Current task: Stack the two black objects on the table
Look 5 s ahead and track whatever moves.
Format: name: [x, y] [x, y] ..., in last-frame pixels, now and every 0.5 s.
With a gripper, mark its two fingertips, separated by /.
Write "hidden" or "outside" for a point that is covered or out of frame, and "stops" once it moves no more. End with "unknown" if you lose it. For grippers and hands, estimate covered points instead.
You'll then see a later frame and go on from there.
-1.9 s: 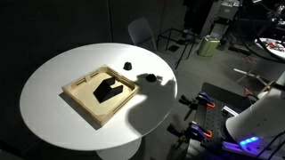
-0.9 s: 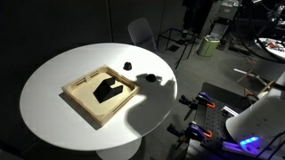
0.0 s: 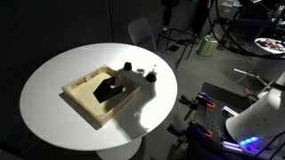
gripper: [164, 28]/[164, 35] [154, 30]/[153, 36] [153, 31]/[153, 37] [147, 32]/[147, 38] [134, 35]/[135, 42] [132, 41]/[133, 47] [131, 47]/[133, 53] [130, 52]/[132, 59] [129, 57]/[131, 64] [129, 61]/[131, 67] [127, 64]/[130, 70]

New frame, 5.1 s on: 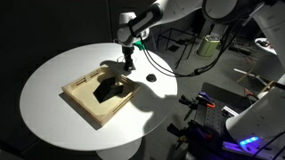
small black tapered gear: [128, 67] [128, 63] [127, 59] [129, 56] [133, 57] [134, 58] [140, 61] [151, 61] [152, 63] [155, 65] [156, 68]
gripper: [127, 65]/[130, 70] [128, 65]/[130, 70] [126, 58]/[129, 63] [128, 54]/[131, 59] [132, 55]/[135, 60] [133, 55]/[137, 61] [137, 57]/[142, 64] [149, 58]/[153, 64] [150, 60]/[153, 66] [155, 62]/[157, 68] [157, 65]/[158, 71]

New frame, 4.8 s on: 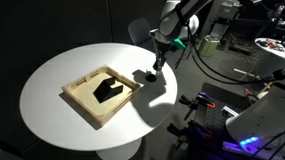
small black tapered gear: [157, 67] [155, 69] [153, 71] [152, 74] stops
gripper: [157, 64]/[158, 70] [156, 66]/[157, 72] [153, 69]/[155, 74] [152, 72]/[153, 77] [151, 73]/[153, 78] [151, 72]/[153, 77] [151, 70]/[154, 77] [151, 68]/[153, 76] [147, 61]/[149, 69] [143, 50]/[142, 58] [148, 46]/[142, 53]

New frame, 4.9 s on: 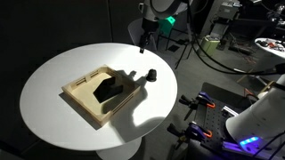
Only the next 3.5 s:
gripper: [147, 45]/[142, 53] [154, 49]/[147, 57] [159, 48]/[152, 55] [160, 46]/[154, 54] [157, 47]/[148, 54] [154, 50]/[143, 56] [157, 47]/[147, 55] [161, 45]/[152, 54]

